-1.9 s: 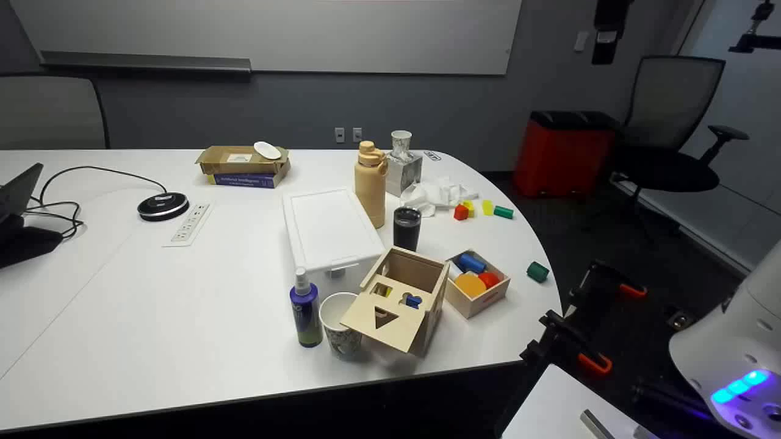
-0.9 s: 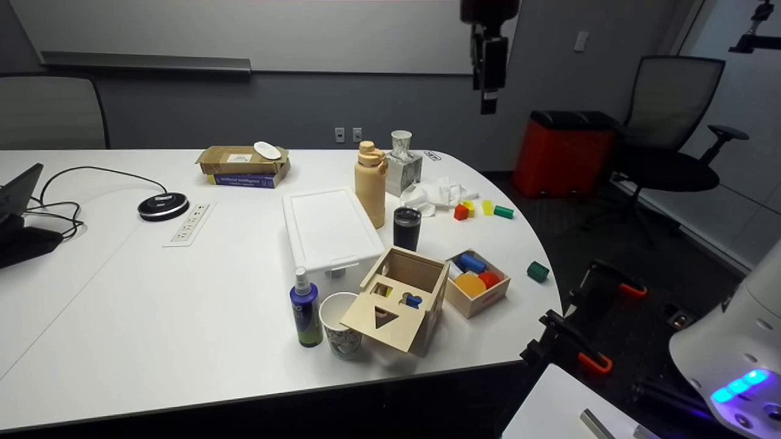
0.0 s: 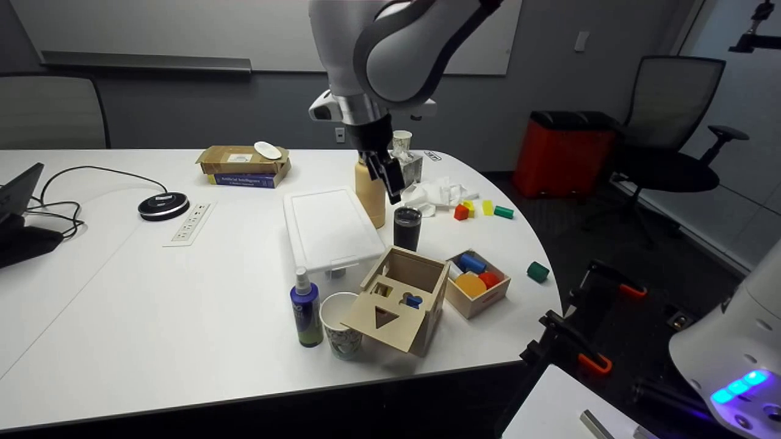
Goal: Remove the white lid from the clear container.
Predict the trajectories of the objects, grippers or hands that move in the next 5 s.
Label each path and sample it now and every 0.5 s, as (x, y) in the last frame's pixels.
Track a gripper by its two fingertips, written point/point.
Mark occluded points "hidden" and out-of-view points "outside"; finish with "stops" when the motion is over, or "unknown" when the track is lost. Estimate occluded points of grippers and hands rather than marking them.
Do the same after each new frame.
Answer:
gripper: (375, 179)/(394, 201) (373, 207)/(385, 234) (362, 222)/(371, 252) (353, 229)/(361, 260) (342, 228)/(350, 260) (342, 221)/(351, 253) (343, 225)/(352, 257) (350, 234)/(359, 266) (345, 225)/(353, 258) (342, 221)/(348, 254) (337, 210)/(342, 242)

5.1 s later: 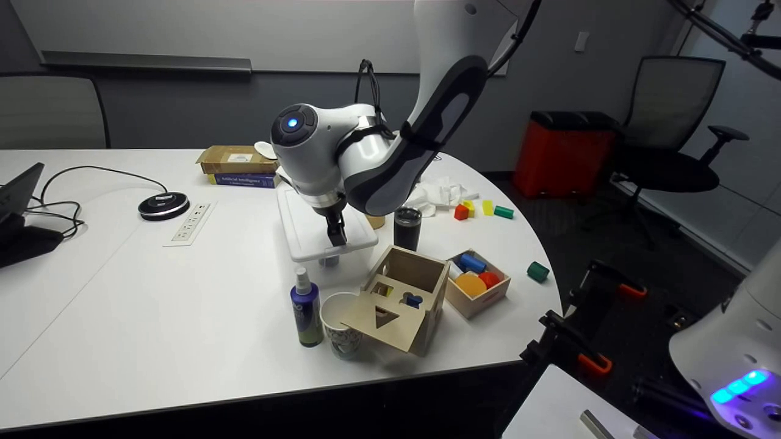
gripper: (337, 207)/(342, 240) (340, 214)/(342, 246) (348, 223)/(351, 256) (355, 232)/(357, 254) (351, 236)/(352, 247) (343, 230)/(344, 240) (345, 229)/(346, 239) (348, 227)/(349, 236) (353, 226)/(354, 235) (360, 226)/(362, 234) (362, 231)/(363, 238)

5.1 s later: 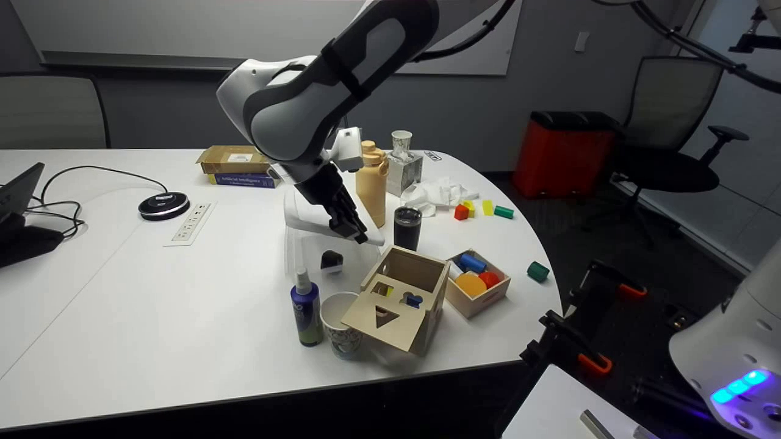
white plastic lid: (328, 211) (327, 211) (323, 208) (322, 217) (318, 215) (318, 215) (318, 215) (318, 215) (317, 210) (315, 205) (314, 198)
gripper: (362, 233)/(363, 241) (361, 235)/(360, 242) (354, 223)/(353, 230) (358, 193)/(358, 200) (366, 177)/(366, 185) (351, 186)/(352, 207) (333, 211)/(337, 238) (328, 220)/(334, 248) (325, 217)/(331, 245) (325, 207)/(331, 237) (332, 194)/(337, 223)

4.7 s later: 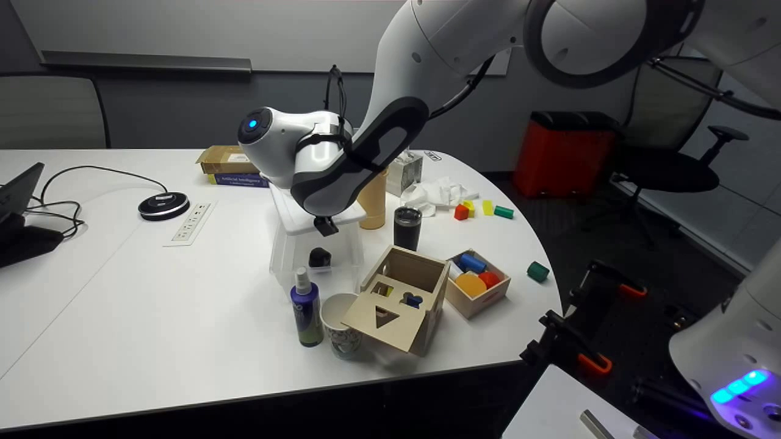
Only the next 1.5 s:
white plastic lid: (314, 202) (314, 195) (315, 189) (312, 185)
gripper: (328, 202)/(334, 231) (334, 189)/(339, 217) (328, 191)/(333, 219) (312, 204)/(314, 234)

